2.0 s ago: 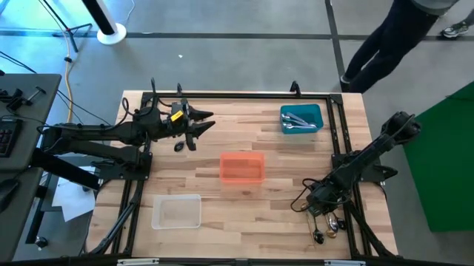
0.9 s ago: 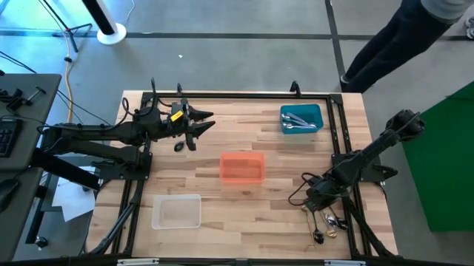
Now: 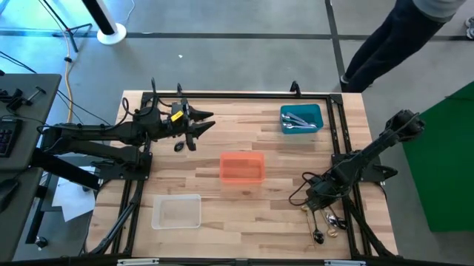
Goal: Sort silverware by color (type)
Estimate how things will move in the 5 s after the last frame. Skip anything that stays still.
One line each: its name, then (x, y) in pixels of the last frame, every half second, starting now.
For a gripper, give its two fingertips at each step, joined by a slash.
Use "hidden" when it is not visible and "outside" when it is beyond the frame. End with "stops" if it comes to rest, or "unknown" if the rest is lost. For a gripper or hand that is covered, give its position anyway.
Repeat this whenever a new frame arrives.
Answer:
silver spoon: (324, 208) (325, 207) (325, 207) (325, 206) (325, 206) (325, 205) (325, 205) (318, 197) (281, 163) (261, 134) (257, 127)
robot's right gripper: (322, 207)/(326, 205) (325, 204)/(328, 202) (327, 203)/(330, 201) (326, 203)/(330, 201) (324, 203)/(327, 201) (325, 202)/(326, 201) (324, 202)/(325, 201) (321, 196)/(322, 195) (280, 164)/(280, 163) (259, 131)/(259, 130) (255, 125)/(256, 124)

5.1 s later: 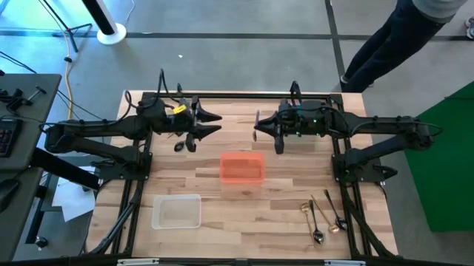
silver spoon: (256, 126) (256, 126) (262, 121) (282, 117) (300, 121) (302, 123) (302, 123) (302, 123) (302, 122) (302, 122) hidden
robot's right gripper: (255, 126)/(256, 125) (255, 126)/(256, 125) (257, 126)/(257, 124) (288, 108)/(288, 107) (302, 112)/(302, 111) (303, 122)/(303, 121) (302, 124)/(303, 121) (302, 124)/(304, 119) (295, 119)/(298, 114) (278, 127)/(278, 120) (266, 135)/(265, 126)

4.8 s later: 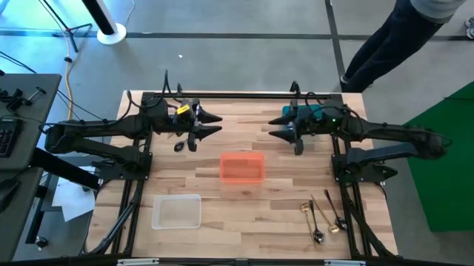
black spoon: (188, 137) (188, 137) (188, 137) (188, 137) (188, 137) (188, 137) (188, 137) (188, 137) (191, 135) (202, 125) (210, 121)
robot's left gripper: (223, 119)/(222, 127) (222, 118)/(222, 126) (222, 117)/(222, 126) (213, 113)/(216, 119) (185, 124)/(189, 127) (182, 137)/(186, 140) (182, 141)/(186, 144) (182, 142)/(183, 143) (186, 141)/(186, 141) (203, 125)/(203, 125) (212, 125)/(212, 125)
robot's right gripper: (269, 132)/(268, 124) (266, 135)/(265, 127) (266, 135)/(265, 126) (265, 133)/(265, 124) (263, 133)/(263, 124) (258, 135)/(258, 127) stops

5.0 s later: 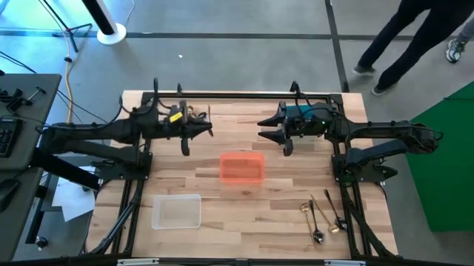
black spoon: (210, 121) (210, 122) (210, 123) (210, 123) (210, 124) (220, 127) (238, 128) (238, 126) (242, 125) (261, 121) (272, 129)
robot's left gripper: (212, 125)/(212, 125) (212, 126)/(212, 126) (212, 127)/(212, 127) (212, 127)/(212, 127) (213, 128)/(213, 128) (222, 131)/(222, 131) (239, 131)/(239, 131) (239, 130)/(239, 130) (236, 124)/(237, 129) (209, 111)/(211, 120) (203, 114)/(204, 123)
robot's right gripper: (258, 133)/(257, 125) (258, 134)/(257, 126) (258, 134)/(257, 126) (258, 134)/(257, 126) (258, 134)/(257, 126) (255, 131)/(255, 123) (235, 128)/(235, 121) (235, 126)/(235, 125) (236, 125)/(236, 124) (258, 121)/(258, 121) (270, 128)/(270, 128)

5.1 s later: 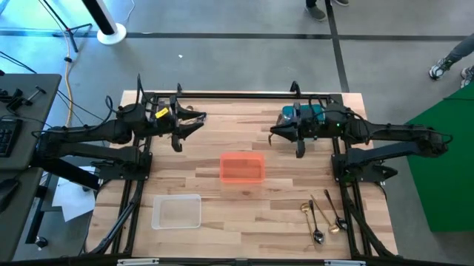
black spoon: (274, 131) (273, 132) (262, 150) (247, 162) (245, 167) stops
robot's right gripper: (270, 129)/(270, 129) (270, 131)/(270, 131) (253, 150)/(253, 150) (244, 165)/(244, 165) (244, 168)/(244, 168) (245, 169)/(245, 169) (245, 168)/(245, 168) (244, 169)/(244, 167) (243, 171)/(244, 167) (242, 169)/(243, 165) (248, 144)/(248, 139)

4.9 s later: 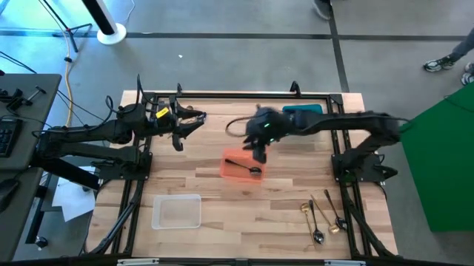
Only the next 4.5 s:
robot's left gripper: (203, 113)/(204, 122) (203, 113)/(204, 122) (203, 113)/(204, 122) (203, 113)/(204, 122) (203, 113)/(204, 122) (196, 103)/(202, 107) (188, 119)/(193, 123) (188, 124)/(194, 128) (190, 126)/(193, 129) (192, 129)/(193, 129)
robot's right gripper: (244, 149)/(245, 144) (263, 134)/(263, 128) (265, 131)/(265, 126) (265, 131)/(265, 126) (265, 131)/(265, 126) (265, 128)/(265, 123) stops

